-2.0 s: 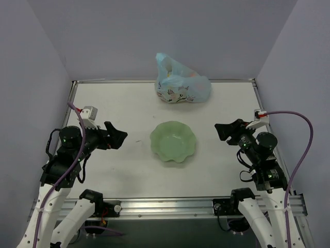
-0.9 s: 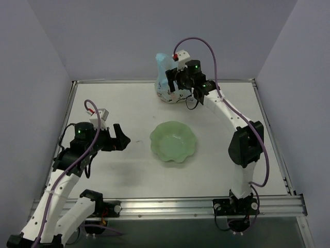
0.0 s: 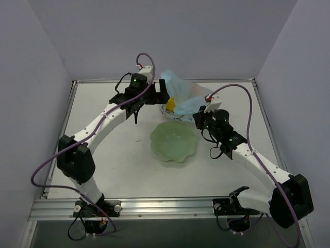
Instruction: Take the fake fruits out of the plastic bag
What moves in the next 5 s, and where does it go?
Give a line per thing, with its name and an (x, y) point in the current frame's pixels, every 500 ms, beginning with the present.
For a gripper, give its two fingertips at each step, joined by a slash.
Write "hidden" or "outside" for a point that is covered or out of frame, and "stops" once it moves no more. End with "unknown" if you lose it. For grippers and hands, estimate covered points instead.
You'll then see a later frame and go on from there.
light blue plastic bag: (184, 99) (184, 98) (172, 106) (167, 119) (164, 127) (163, 130) (165, 125) (163, 124) (165, 111) (165, 118) (163, 121)
green scalloped bowl: (173, 142) (173, 142) (173, 142) (173, 147) (176, 152) (176, 153) (176, 154) (180, 160) stops
fake orange: hidden hidden hidden (166, 104) (164, 108) (166, 110) (169, 113) (165, 121) hidden hidden (165, 115)
fake peach: (195, 90) (196, 90) hidden (178, 109) (175, 113) (174, 116) (174, 115) hidden hidden hidden hidden
fake banana bunch: (172, 104) (172, 101) (165, 111) (156, 123) (151, 133) (151, 135) (154, 130) hidden hidden hidden (160, 122)
dark round fake fruit: hidden hidden (159, 102) hidden hidden hidden (149, 120) (151, 120) hidden (152, 119) (153, 117)
robot's left gripper: (154, 97)/(168, 97) (158, 100)/(158, 100) (149, 124)/(149, 124) (145, 136)/(145, 136) (145, 148)/(145, 148) (142, 149)/(142, 149) (144, 130)/(144, 130) (138, 122)/(138, 122) (142, 97)/(142, 97) (142, 131)/(142, 131) (146, 125)/(146, 125)
robot's right gripper: (193, 115)/(193, 115) (198, 115)/(198, 115) (195, 114)/(195, 114) (194, 137)/(194, 137) (196, 146)/(196, 146) (199, 152)/(199, 152) (200, 137)/(200, 137) (194, 134)/(194, 134) (196, 104)/(196, 104) (200, 114)/(210, 117) (164, 109)/(164, 109)

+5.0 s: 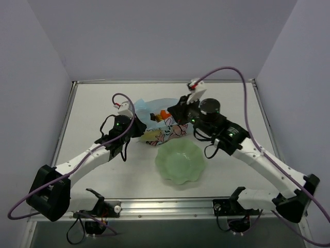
light blue plastic bag: (163, 121) (165, 120) (165, 120) (166, 115) (167, 120) (168, 116) stops
fake orange: (165, 115) (166, 115) (166, 113) (165, 113) (166, 114) (168, 114) (167, 114) (168, 113) (169, 114) (171, 122) (176, 159)
robot's left gripper: (146, 125)/(146, 125) (145, 130)/(145, 130) (147, 148)/(147, 148) (149, 141)/(149, 141) (151, 140)/(151, 140) stops
robot's right gripper: (167, 108)/(167, 108) (160, 112)/(160, 112) (161, 98)/(161, 98) (159, 110)/(167, 107) (179, 133)/(183, 132) (167, 116)/(176, 115) (162, 116)/(175, 116) (161, 110)/(173, 110) (160, 108)/(171, 108) (166, 127)/(177, 125) (170, 158)/(183, 155)

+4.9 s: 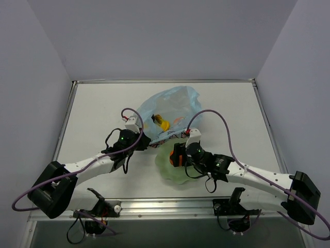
light blue plastic bag: (169, 114) (169, 114) (169, 117) (168, 118) (168, 116) (169, 115) (169, 119) (173, 126) (174, 128) (172, 128) (168, 127)
fake orange: (177, 158) (171, 162) stops
fake peach: (179, 123) hidden hidden hidden hidden hidden (177, 121) (187, 150) (188, 161) (188, 159) (188, 163)
robot's left gripper: (151, 139)/(151, 139) (151, 140)/(151, 140) (152, 142)/(152, 142) (153, 142)/(153, 142) (153, 142)/(153, 142) (153, 143)/(153, 143) (152, 142)/(152, 142) (150, 140)/(150, 140) (150, 140)/(150, 140) (149, 141)/(149, 141) (137, 141)/(148, 141)
robot's right gripper: (171, 157)/(182, 155) (161, 126)/(165, 125) (174, 125)/(176, 125) (176, 123)/(187, 124) (175, 118)/(188, 121) (173, 114)/(184, 116) (167, 110)/(178, 111) (179, 150)/(190, 149) (179, 156)/(192, 154) (166, 133)/(168, 132) (169, 125)/(170, 125)

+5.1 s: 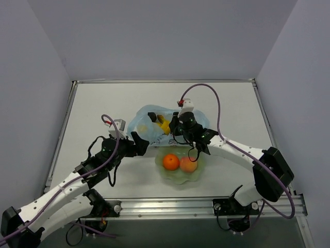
light blue plastic bag: (168, 127) (168, 127) (167, 127) (167, 127) (169, 128) (168, 128) (171, 127) (170, 118) stops
fake banana bunch: (164, 126) (164, 126) (164, 125) (162, 125) (158, 128) (157, 127) (156, 126) hidden (160, 120) (162, 105) (172, 131)
robot's left gripper: (136, 142)/(148, 142) (147, 138)/(164, 140) (142, 133)/(157, 133) (144, 132)/(144, 132) (142, 140)/(142, 140) (144, 140)/(144, 140) (145, 137)/(145, 137) (145, 131)/(145, 131) (145, 130)/(145, 130) (146, 126)/(146, 126) (147, 123)/(147, 123)
robot's right gripper: (169, 125)/(170, 125) (169, 127)/(170, 127) (168, 127)/(169, 127) (161, 126)/(165, 125) (158, 126)/(170, 126) (155, 124)/(165, 125) (157, 123)/(162, 123) (156, 122)/(162, 120) (166, 110)/(173, 109) (166, 93)/(173, 94) (174, 132)/(180, 130)

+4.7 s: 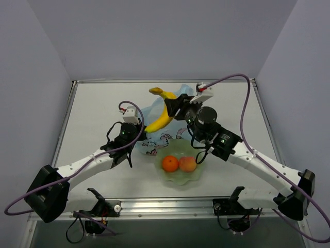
light blue plastic bag: (169, 121) (171, 120) (171, 120) (171, 121) (170, 125) (171, 128) (172, 128) (171, 125) (170, 125) (168, 124) (168, 123)
fake peach: (188, 164) (188, 164) (187, 163) (185, 161) (181, 159) (180, 158) stops
fake banana bunch: (163, 111) (180, 149) (186, 162) (187, 166) stops
fake yellow mango: hidden hidden hidden hidden (163, 139) (164, 138) (164, 135) (163, 131) (163, 129) hidden (164, 132)
robot's left gripper: (147, 127)/(147, 127) (147, 119)/(147, 119) (146, 120)/(146, 120) (146, 121)/(146, 121) (146, 126)/(146, 126) (141, 136)/(146, 136) (147, 139)/(148, 139) (149, 128)/(149, 128) (136, 131)/(148, 130) (150, 128)/(156, 128) (148, 125)/(158, 124)
robot's right gripper: (166, 100)/(172, 100) (185, 145)/(191, 144) (194, 152)/(200, 153) (193, 156)/(199, 156) (183, 147)/(195, 147) (159, 134)/(160, 134) (160, 130)/(162, 130) (162, 124)/(165, 123) stops

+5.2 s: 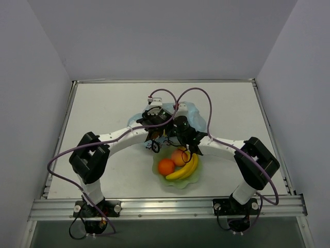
light blue plastic bag: (168, 123) (167, 125) (164, 125) (158, 130) (159, 128) (165, 122) (169, 119) (172, 124) (173, 126) stops
fake yellow mango: (164, 132) (163, 131) (161, 130) (159, 134) (160, 129) (161, 123) (159, 123) (165, 136) (172, 149) (173, 156) (171, 154)
dark round fake fruit: hidden hidden (146, 127) (145, 134) (145, 129) (148, 122) (151, 119) stops
robot's left gripper: (151, 125)/(153, 125) (150, 125)/(150, 125) (141, 133)/(141, 133) (138, 147)/(138, 147) (139, 140)/(139, 140) (144, 132)/(144, 132) (145, 129)/(145, 129) stops
robot's right gripper: (164, 126)/(166, 126) (163, 124)/(166, 124) (152, 123)/(163, 120) (151, 135)/(165, 130) (154, 127)/(163, 125) (158, 119)/(166, 118) (154, 121)/(160, 120) (157, 134)/(164, 132) (167, 149)/(175, 145) (164, 155)/(178, 146) (158, 130)/(162, 128)

